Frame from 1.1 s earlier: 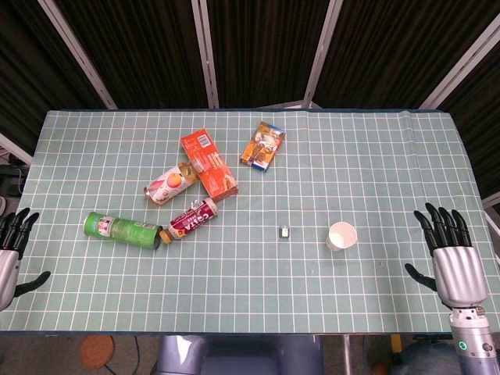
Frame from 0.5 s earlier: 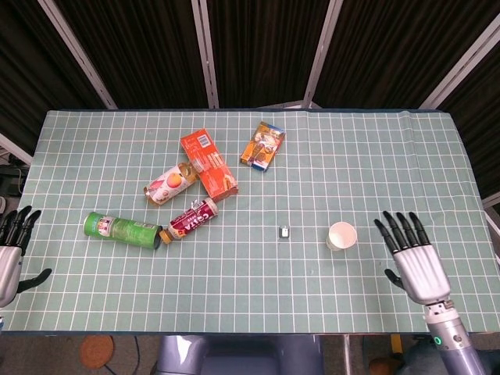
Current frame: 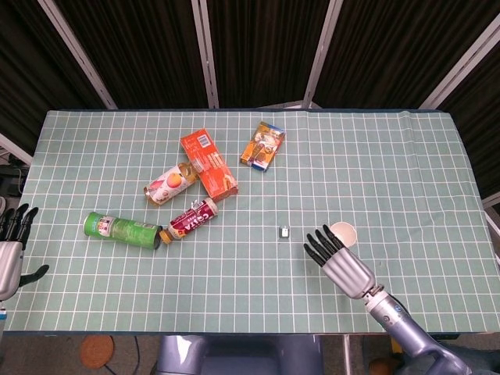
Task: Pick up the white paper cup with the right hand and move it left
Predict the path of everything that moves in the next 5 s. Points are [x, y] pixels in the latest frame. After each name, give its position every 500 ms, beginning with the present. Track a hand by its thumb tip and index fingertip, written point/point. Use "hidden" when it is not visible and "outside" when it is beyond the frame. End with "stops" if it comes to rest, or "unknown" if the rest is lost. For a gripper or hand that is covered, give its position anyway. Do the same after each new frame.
white paper cup: [341, 236] [343, 235] [346, 234] [333, 237] [321, 243] [322, 244] [329, 240] [328, 241] [327, 244] hidden [276, 217]
right robot hand: [330, 270]/[305, 245] [335, 260]/[308, 239] [342, 253]/[320, 231] [333, 251]/[315, 230] [328, 260]/[309, 225] [328, 266]/[305, 226] [321, 264]/[294, 241] [320, 259]/[293, 240] [313, 254]/[293, 234] [291, 243]/[277, 217] [270, 227]/[265, 196]

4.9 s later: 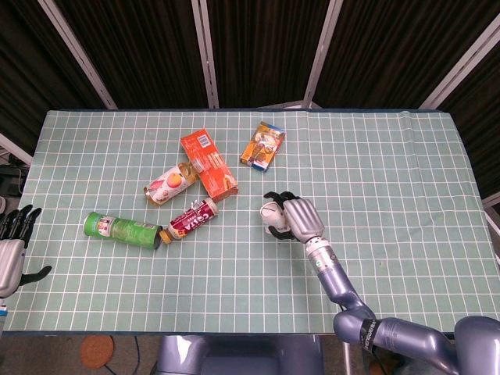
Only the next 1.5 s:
white paper cup: [276, 217] [277, 216] [283, 224] [285, 227]
right robot hand: [270, 227]/[264, 196] [271, 225]/[266, 195] [273, 236]/[269, 195] [287, 248]/[281, 195]

